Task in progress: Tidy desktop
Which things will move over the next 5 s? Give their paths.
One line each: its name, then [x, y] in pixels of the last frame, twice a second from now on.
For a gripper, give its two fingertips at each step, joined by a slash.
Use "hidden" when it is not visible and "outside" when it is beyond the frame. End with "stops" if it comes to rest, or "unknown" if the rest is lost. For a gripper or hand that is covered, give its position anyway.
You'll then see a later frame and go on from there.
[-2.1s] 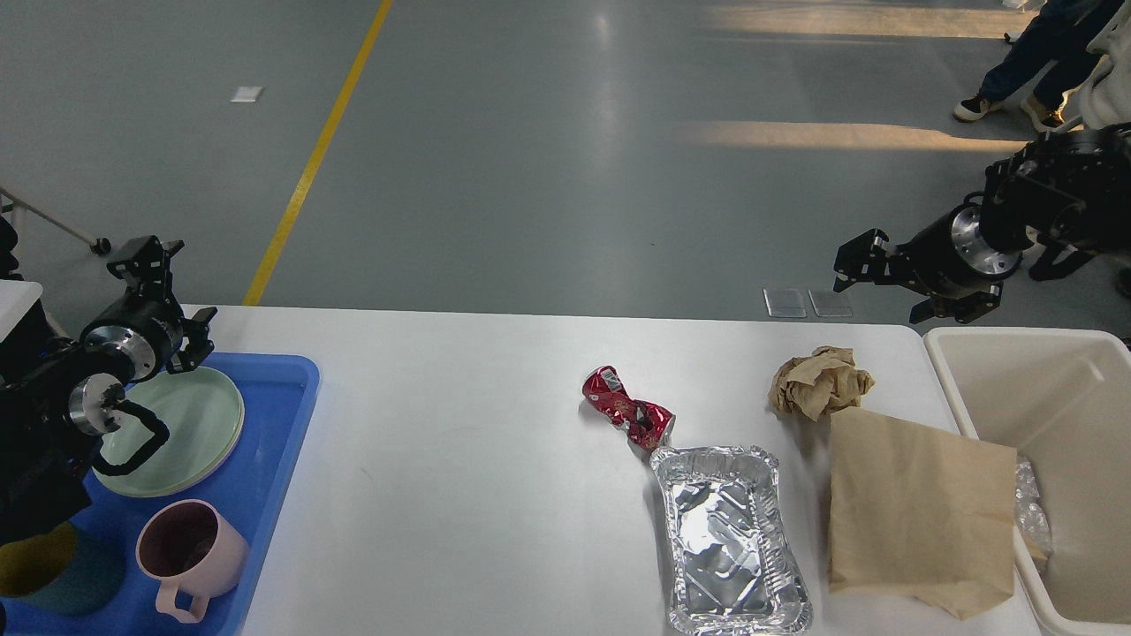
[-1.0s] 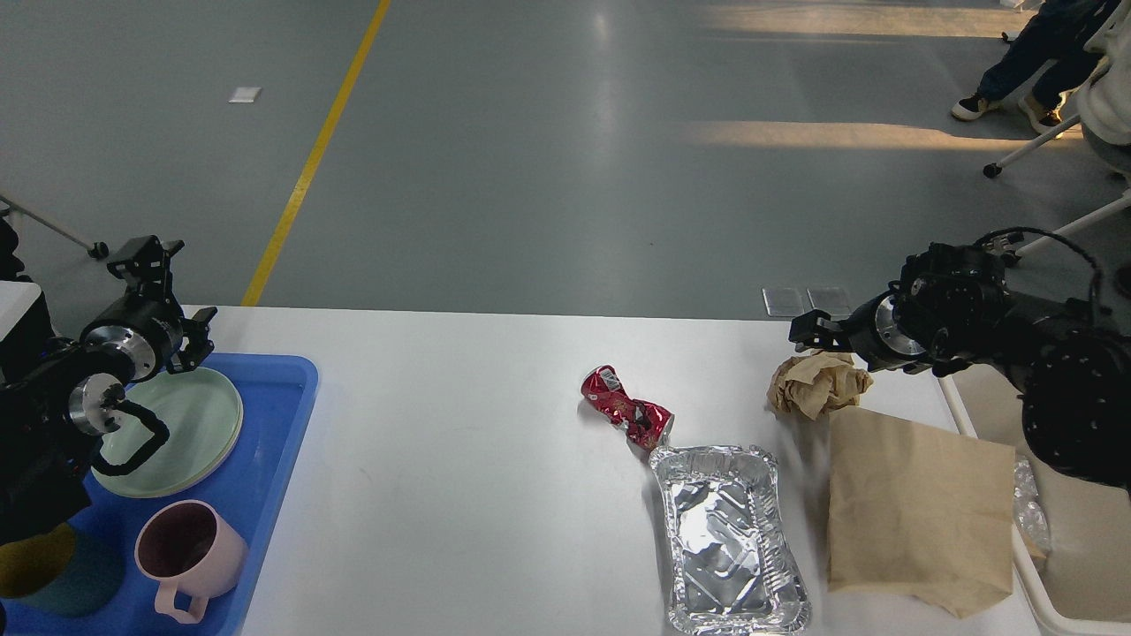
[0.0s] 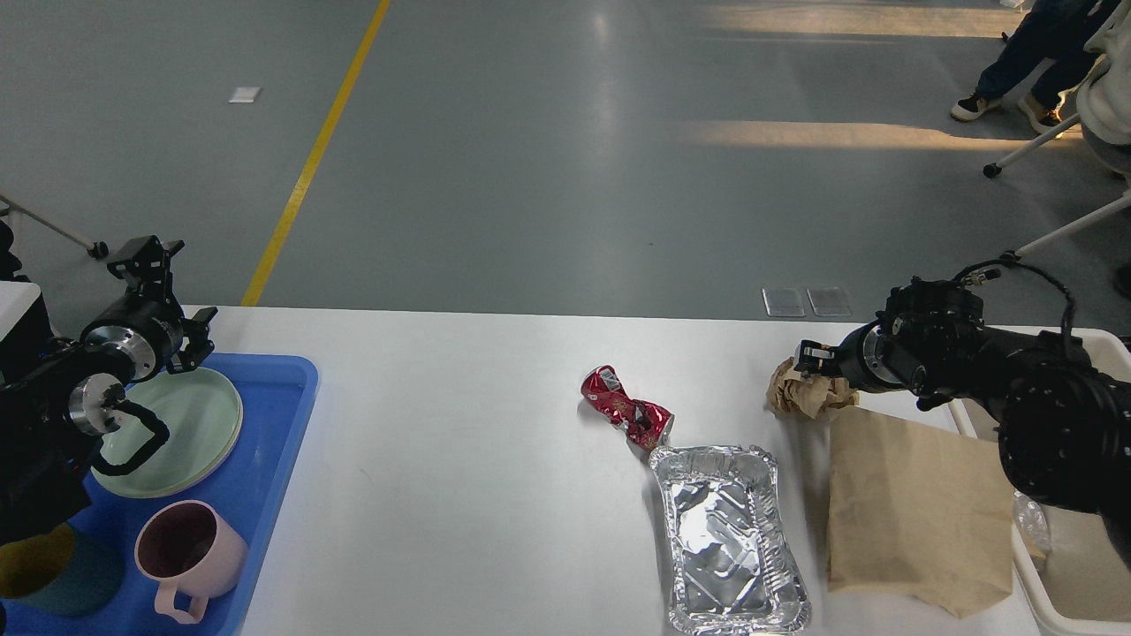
crumpled brown paper ball: [813, 387] [811, 385] [822, 359] [904, 313] [1014, 284] [1097, 285] [1129, 297] hidden [1129, 359] [1125, 382] hidden
robot's right gripper: [815, 372]/[835, 376] [826, 373]/[826, 373] [827, 335]/[827, 335] [913, 276]/[913, 276] [1049, 244]/[1049, 244] outside outside outside outside outside outside

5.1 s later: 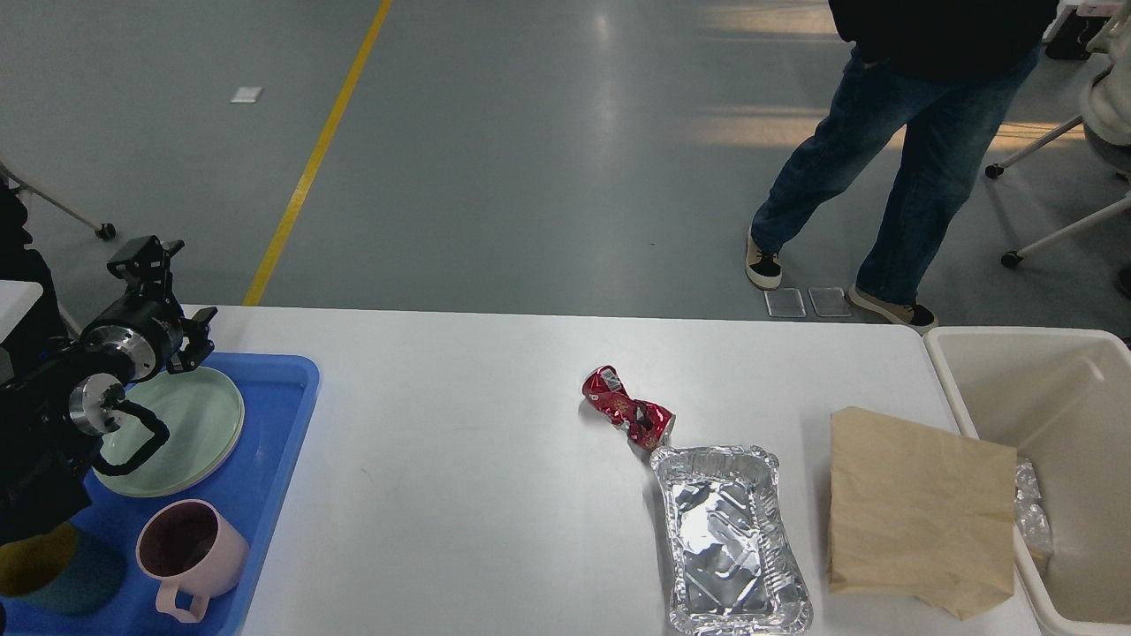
robot's right gripper: outside outside outside outside [1073, 398]/outside [1018, 454]/[1110, 491] [978, 483]/[1066, 518] [967, 496]/[1053, 529] [959, 502]/[1042, 539] [976, 535]/[996, 544] [986, 543]/[986, 543]

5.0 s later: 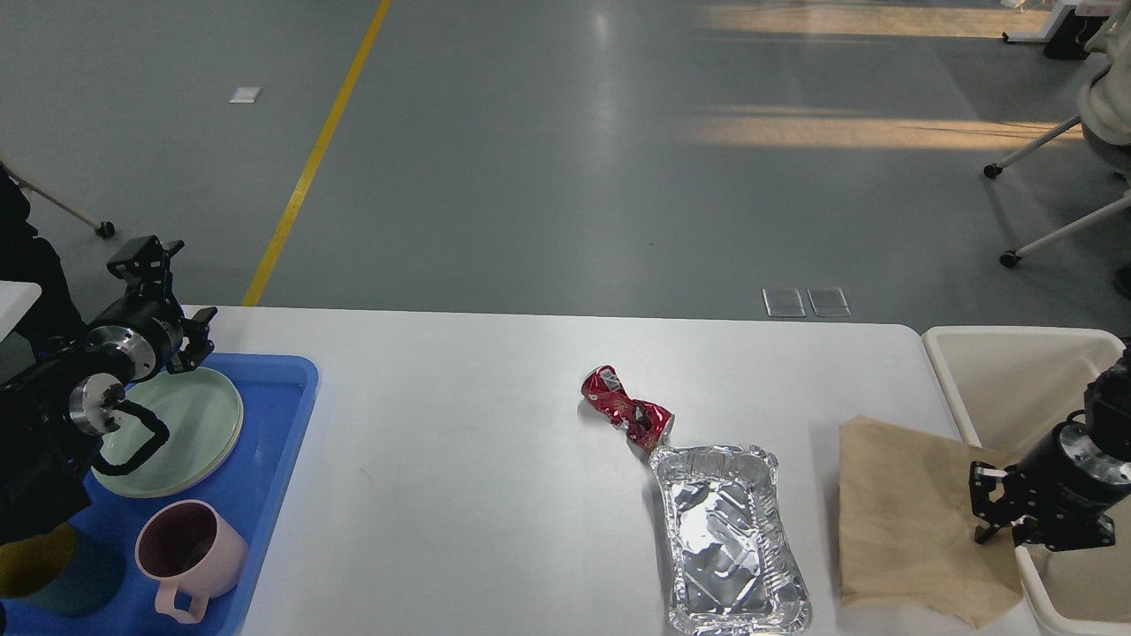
flat brown paper bag: [930, 521] [919, 497] [957, 437] [1011, 360] [1033, 273] [1096, 237] [1129, 260] [1129, 282] [1129, 314] [1069, 514] [1060, 555]
robot's right gripper: [986, 544]/[986, 544] [978, 524]/[978, 524] [1001, 480]/[1001, 480] [1049, 375]/[1049, 375] [1079, 279]/[1079, 279] outside outside outside outside outside outside

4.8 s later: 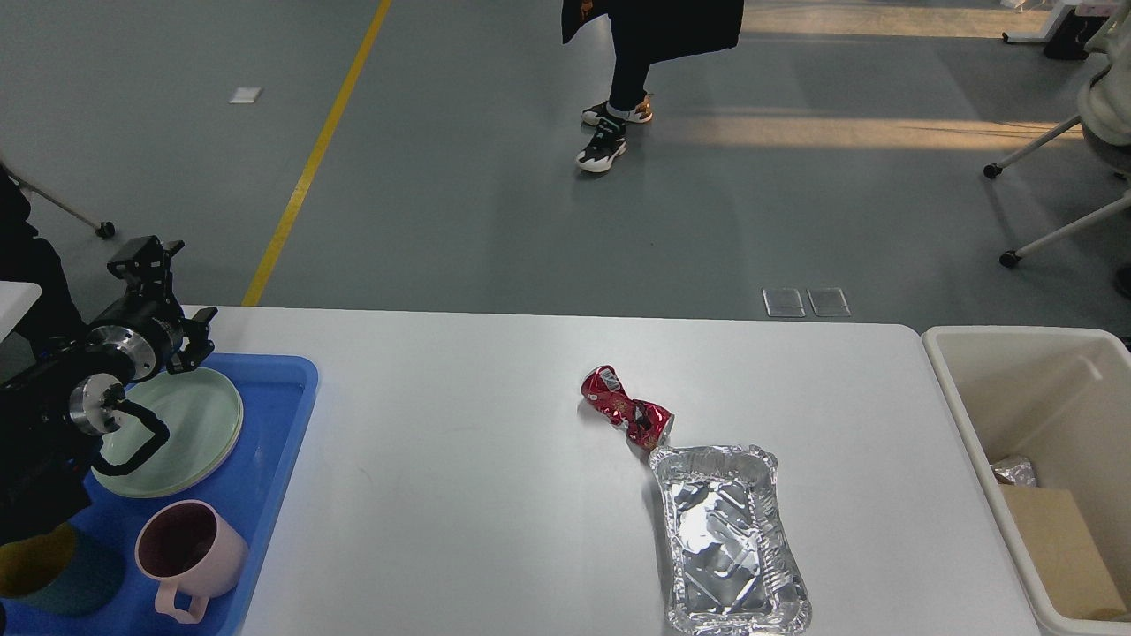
robot's right gripper: outside outside outside [1082, 165]/outside [1011, 220]/[1084, 276] [917, 290]/[994, 333] [811, 400]/[894, 419] [754, 454]/[834, 458] [758, 478]/[835, 484] [751, 509]/[825, 513] [746, 516]/[818, 521]

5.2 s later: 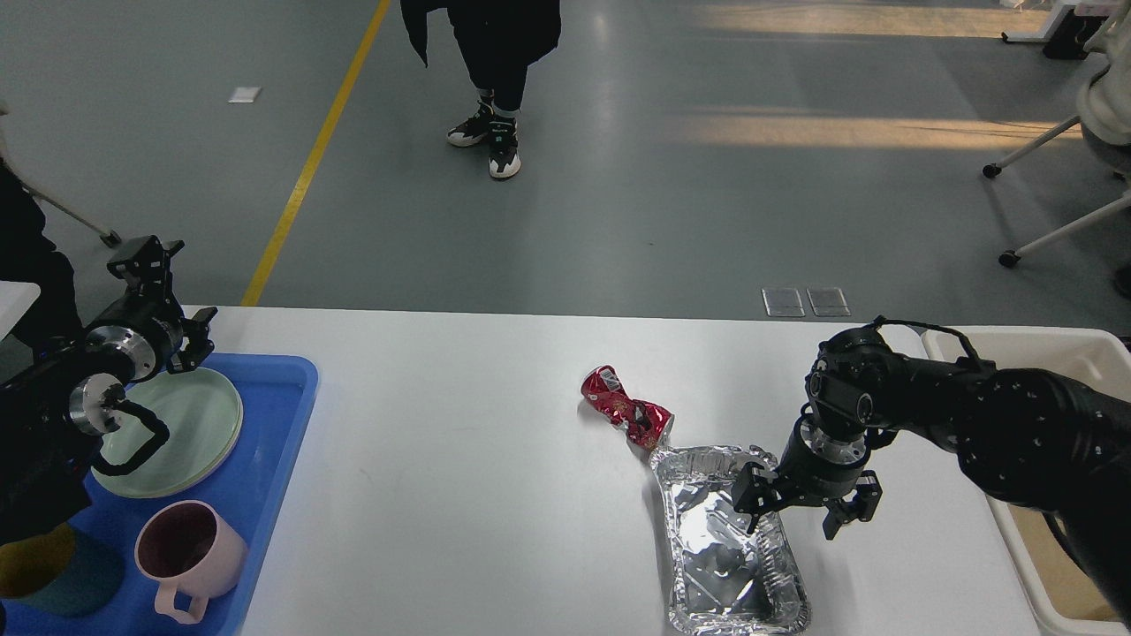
aluminium foil tray: [728, 541] [728, 541] [728, 541] [733, 541] [739, 486] [784, 408] [843, 301] [917, 249] [998, 206] [1111, 220] [1129, 277]
robot's right gripper: [749, 526]/[821, 532] [745, 550]/[817, 556] [774, 551]/[777, 551] [774, 547]/[774, 547] [778, 497]/[778, 497] [826, 436]/[826, 436] [870, 296]/[870, 296] [908, 231]/[908, 231] [1026, 233]/[1026, 233] outside outside

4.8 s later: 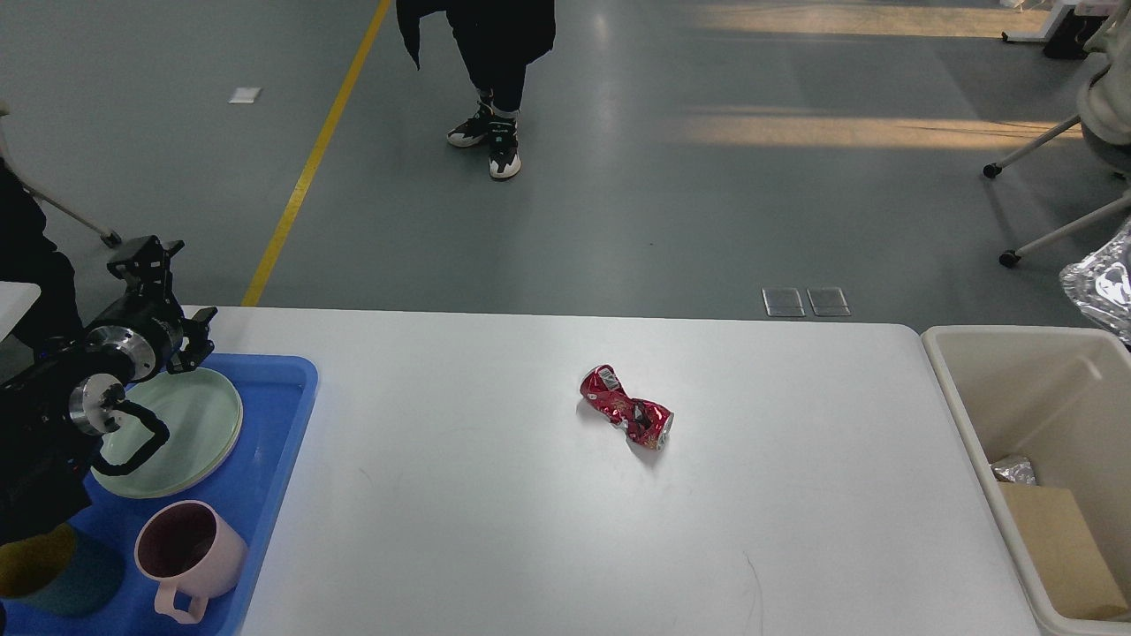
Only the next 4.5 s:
aluminium foil tray: [1129, 247] [1129, 307] [1129, 374] [1129, 408] [1129, 406] [1085, 452] [1029, 505] stops
robot's right gripper: outside outside outside outside outside outside outside [1091, 298]/outside [923, 261]/[987, 312] [796, 230]/[870, 261]

